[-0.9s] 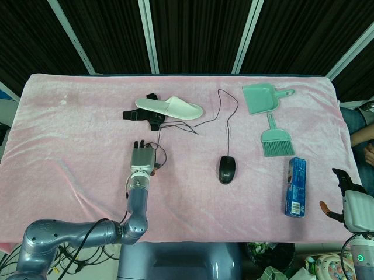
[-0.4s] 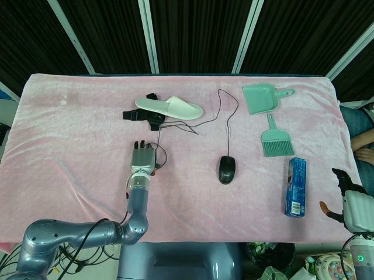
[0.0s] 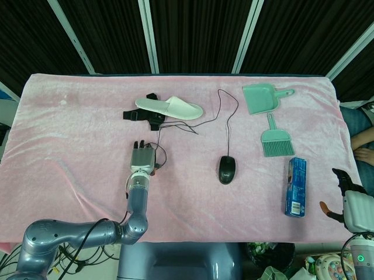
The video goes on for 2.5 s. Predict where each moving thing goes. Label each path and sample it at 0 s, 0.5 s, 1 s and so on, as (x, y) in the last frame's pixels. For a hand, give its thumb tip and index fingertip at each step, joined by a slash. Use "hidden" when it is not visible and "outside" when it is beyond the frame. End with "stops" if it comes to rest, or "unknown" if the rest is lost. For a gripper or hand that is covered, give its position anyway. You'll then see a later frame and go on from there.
black mouse cable with USB plug: (187, 125) (187, 125) (189, 126) (191, 127) (194, 131) (196, 132)
left robot hand: (156, 169)/(157, 165) (157, 169)/(157, 165) (160, 164)/(160, 160) (168, 165)/(169, 161) (175, 176)/(177, 171) (178, 187)/(181, 183)

